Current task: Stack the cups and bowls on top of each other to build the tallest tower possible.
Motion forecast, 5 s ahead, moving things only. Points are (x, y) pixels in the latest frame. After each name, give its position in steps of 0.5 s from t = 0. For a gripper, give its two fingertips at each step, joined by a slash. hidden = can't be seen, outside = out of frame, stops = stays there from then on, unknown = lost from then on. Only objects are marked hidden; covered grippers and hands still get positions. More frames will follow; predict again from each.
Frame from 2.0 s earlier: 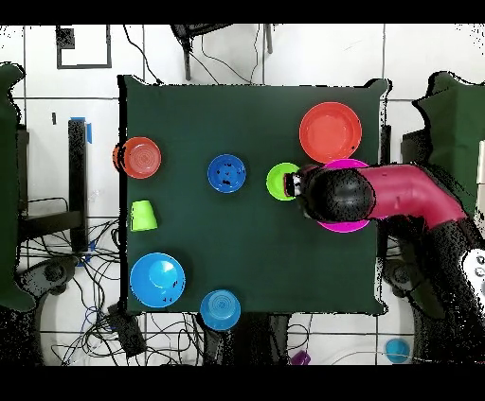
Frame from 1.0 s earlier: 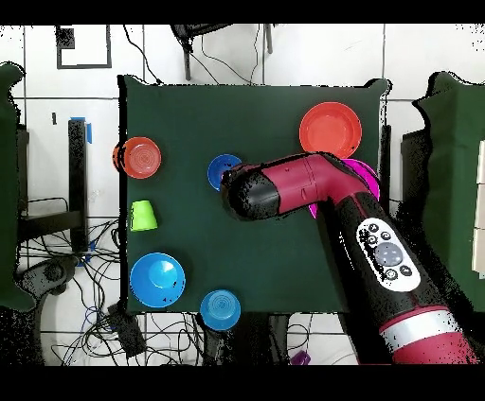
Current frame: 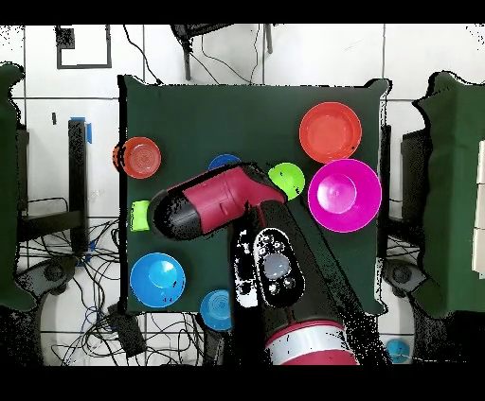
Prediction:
gripper: (208, 188)/(223, 187) (201, 191)/(217, 191) (206, 182)/(222, 184) (190, 173)/(205, 174) (156, 168)/(172, 171) (154, 163)/(170, 167) (156, 168)/(174, 174) (155, 179)/(175, 187) (157, 190)/(177, 198) (164, 203)/(183, 210) (193, 212)/(210, 221)

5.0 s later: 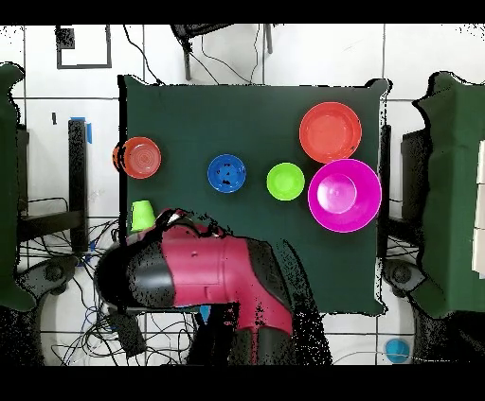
gripper: (191, 212)/(208, 221) (215, 218)/(231, 228) (220, 227)/(236, 237) (229, 226)/(244, 236) (232, 235)/(247, 243) (240, 242)/(255, 249) (242, 250)/(256, 255) (242, 254)/(257, 258) (224, 260)/(238, 263) (189, 271)/(203, 273) (186, 272)/(200, 275)

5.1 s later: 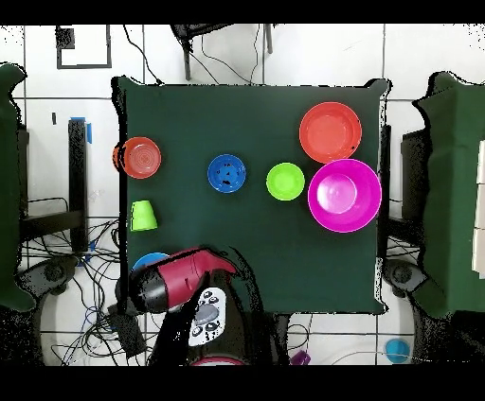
gripper: (189, 272)/(203, 275) (191, 270)/(205, 274) (172, 274)/(187, 278) (151, 280)/(166, 284) (155, 277)/(170, 282) (187, 256)/(201, 261) (224, 253)/(238, 260) (236, 259)/(248, 265) (234, 267)/(247, 273) (228, 265)/(241, 272) (225, 266)/(237, 272)

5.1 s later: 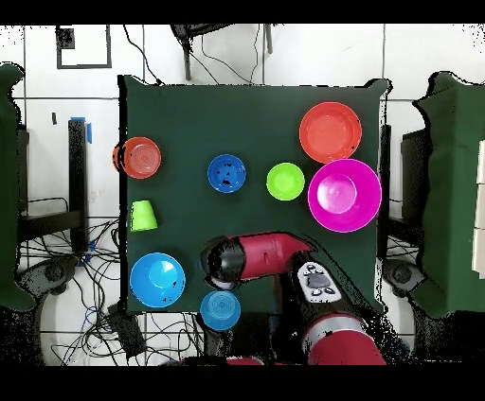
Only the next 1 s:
gripper: (228, 264)/(241, 270) (267, 257)/(280, 264) (286, 258)/(300, 263)

